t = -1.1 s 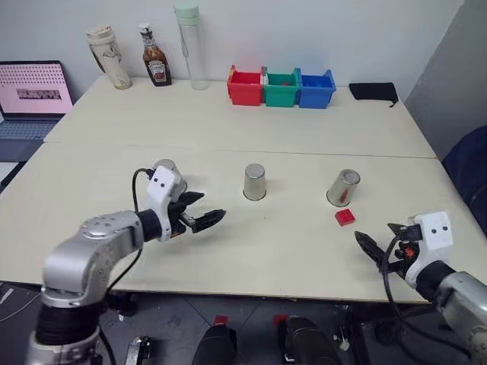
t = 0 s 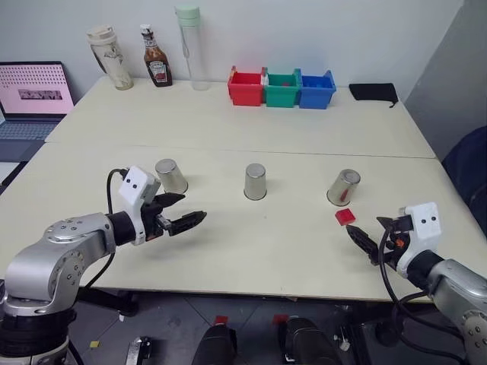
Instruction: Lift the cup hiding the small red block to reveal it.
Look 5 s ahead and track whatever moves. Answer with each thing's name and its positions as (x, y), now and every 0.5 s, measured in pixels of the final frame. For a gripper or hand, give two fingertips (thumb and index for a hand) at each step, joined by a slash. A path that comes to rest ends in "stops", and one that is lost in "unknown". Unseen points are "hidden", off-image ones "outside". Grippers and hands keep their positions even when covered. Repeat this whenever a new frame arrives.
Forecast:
steel cup: (343, 188) (343, 188) (347, 182) (346, 192) (322, 178) (288, 161) (261, 175) (257, 179) (257, 179) (260, 178) (264, 177)
steel cup: (255, 182) (255, 182) (255, 182) (255, 182) (273, 185) (303, 191) (331, 186) (334, 183) (334, 183) (337, 184) (340, 184)
left gripper: (186, 196)/(207, 213) (189, 192)/(210, 210) (189, 192)/(211, 209) (190, 191)/(210, 209) (189, 191)/(209, 210) (187, 192)/(208, 211) (187, 189)/(208, 209) (186, 188)/(207, 208) (185, 191)/(205, 211) (212, 186)/(233, 201) (245, 179)/(268, 189)
right gripper: (345, 225)/(377, 217) (346, 222)/(376, 215) (346, 221)/(377, 214) (344, 219)/(375, 213) (343, 217)/(374, 211) (342, 214)/(373, 209) (341, 215)/(373, 209) (341, 215)/(373, 209) (340, 216)/(371, 208) (328, 218)/(357, 205) (315, 221)/(343, 202)
hand on the left: outside outside (362, 181)/(337, 183) (360, 193)/(335, 196) (334, 184)/(311, 183) (294, 173)/(275, 167) (277, 189)/(249, 171) (280, 190)/(244, 163) outside outside outside
hand on the right: outside outside outside outside outside (289, 179)/(289, 192) (329, 181)/(321, 193) (344, 183)/(329, 195) outside outside outside

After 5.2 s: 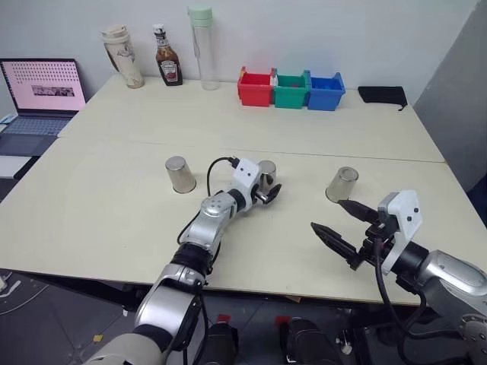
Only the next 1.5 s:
steel cup: (266, 177) (241, 149) (228, 155) (227, 169)
left gripper: (259, 176)/(282, 184) (234, 148)/(256, 151) (221, 156)/(244, 158) (205, 180)/(231, 184)

